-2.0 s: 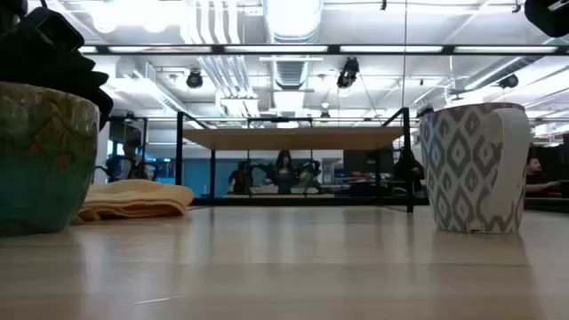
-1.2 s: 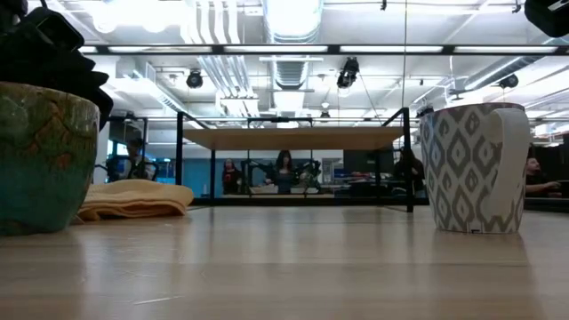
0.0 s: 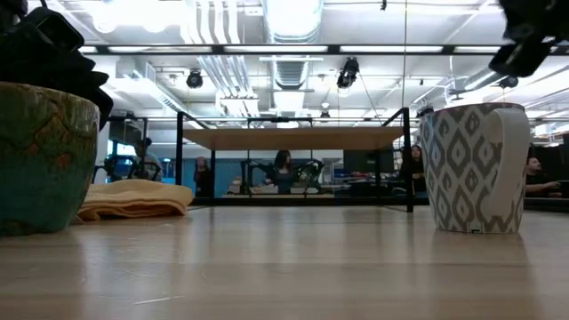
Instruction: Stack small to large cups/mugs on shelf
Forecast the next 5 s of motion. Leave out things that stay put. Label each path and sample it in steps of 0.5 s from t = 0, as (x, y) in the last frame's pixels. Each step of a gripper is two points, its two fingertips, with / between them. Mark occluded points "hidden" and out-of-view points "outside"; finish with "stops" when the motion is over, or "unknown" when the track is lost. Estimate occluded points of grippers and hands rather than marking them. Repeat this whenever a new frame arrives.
robot's left gripper: (102, 77)/(94, 70) (110, 75)/(101, 72) (110, 4)/outside (116, 6)/outside (119, 14)/(113, 3) (121, 25)/(115, 14) (122, 28)/(116, 17) (124, 37)/(119, 25) (126, 43)/(121, 32) (127, 49)/(122, 39) (128, 52)/(123, 41)
robot's right gripper: outside outside/(463, 14) outside/(455, 17) outside/(453, 18) (469, 9)/(473, 30) outside outside outside outside outside outside

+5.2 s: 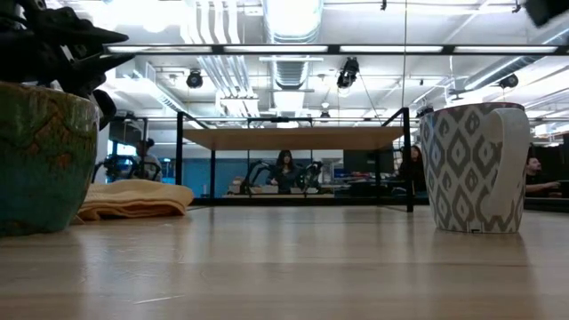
red mug: hidden (505, 32) (385, 62) (355, 92) (352, 104) (363, 104) (359, 104) (355, 104) stops
robot's left gripper: (131, 54)/(127, 44) (133, 56)/(129, 45) (136, 58)/(132, 48) (137, 59)/(134, 49) (138, 60)/(134, 50) (139, 66)/(135, 56) stops
robot's right gripper: outside (486, 44)/(486, 44) (381, 62)/(381, 62) (341, 90)/(341, 90) (351, 99)/(351, 99) (359, 104)/(359, 104) (357, 102)/(357, 102) (356, 104)/(356, 104) (347, 101)/(348, 102) (353, 55)/(356, 57) (451, 34)/(463, 40)

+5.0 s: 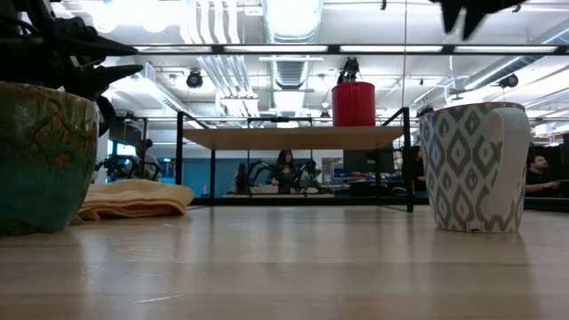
white and gray patterned mug: (476, 167) (476, 167) (476, 167) (476, 167) (476, 167) (476, 167) (471, 146) (401, 86) (335, 75) (298, 79) (297, 86)
robot's left gripper: (140, 66)/(136, 56) (139, 67)/(136, 57) (135, 63)/(131, 53) (135, 63)/(131, 53) (135, 67)/(132, 56) (136, 75)/(133, 65) (136, 75)/(133, 65) (136, 75)/(133, 65) (136, 75)/(133, 65) (137, 79)/(134, 69) (137, 82)/(134, 72)
robot's right gripper: (451, 34)/(463, 40) (486, 44)/(509, 49) (487, 77)/(512, 84) (497, 107)/(523, 115) (494, 129)/(521, 136) (501, 144)/(525, 148) (499, 135)/(501, 135) (431, 66)/(432, 67) (326, 53)/(327, 53) (311, 61)/(312, 61) (312, 75)/(313, 76)

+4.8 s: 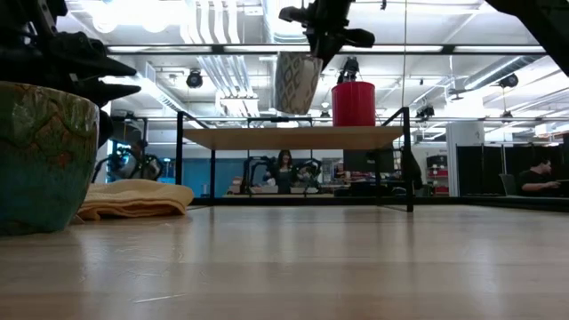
white and gray patterned mug: (297, 84) (296, 89) (302, 95) (299, 100) stops
robot's left gripper: (137, 82)/(134, 72) (137, 81)/(134, 71) (137, 82)/(134, 72) (137, 81)/(134, 71) (137, 82)/(134, 72) (137, 82)/(134, 72) (137, 82)/(134, 72) (137, 82)/(134, 72) (140, 68)/(136, 58) (113, 48)/(111, 44) (30, 75)/(37, 63)
robot's right gripper: (315, 73)/(316, 73) (314, 80)/(314, 81) (319, 85)/(321, 86) (315, 91)/(316, 92) (313, 92)/(314, 92) (313, 92)/(314, 93) (310, 91)/(315, 93) (309, 88)/(317, 91) (323, 54)/(330, 57) (335, 33)/(342, 37) (361, 20)/(372, 26)

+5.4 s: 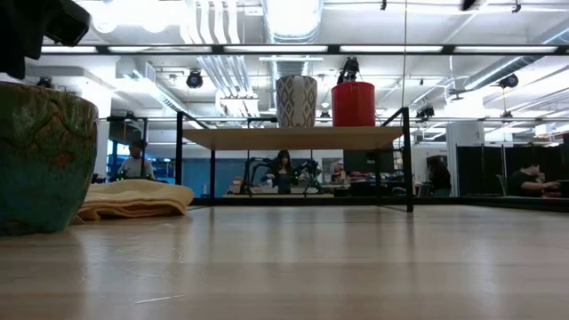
large green glazed mug: (25, 157) (25, 157) (25, 157) (17, 150) (30, 135) (91, 100) (189, 65) (231, 78) (239, 92) (234, 94) (232, 97)
robot's left gripper: (27, 74)/(39, 58) outside/(17, 59) outside/(5, 100) outside outside (78, 72)/(78, 72) (168, 56)/(168, 56) (210, 72)/(211, 72) (220, 82)/(220, 82) (216, 83)/(216, 83) (215, 86)/(215, 85)
robot's right gripper: outside/(461, 10) (486, 23)/(502, 31) (483, 21)/(498, 30) (478, 22)/(491, 31) (473, 23)/(485, 32) (472, 24)/(485, 32) (467, 25)/(480, 33) (459, 24)/(473, 32) stops

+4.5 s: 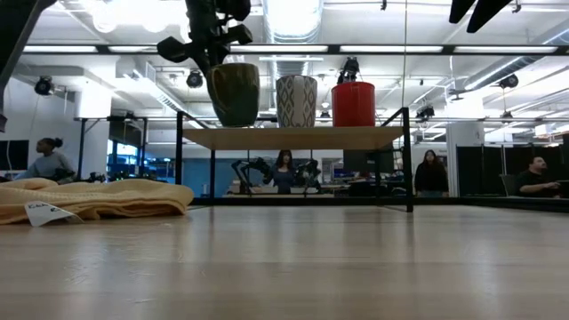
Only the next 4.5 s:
robot's left gripper: (216, 83)/(216, 83) (215, 86)/(215, 85) (218, 88)/(219, 88) (220, 88)/(220, 87) (217, 82)/(222, 81) (215, 85)/(220, 84) (214, 88)/(219, 86) (214, 87)/(219, 86) (211, 81)/(216, 79) (218, 26)/(222, 22)
robot's right gripper: (455, 24)/(468, 32) (454, 24)/(468, 32) (454, 24)/(467, 32) (454, 25)/(468, 32) (454, 25)/(468, 32) (454, 25)/(468, 32) (454, 25)/(468, 32) (454, 25)/(468, 32) (455, 25)/(468, 32) (438, 10)/(449, 18)

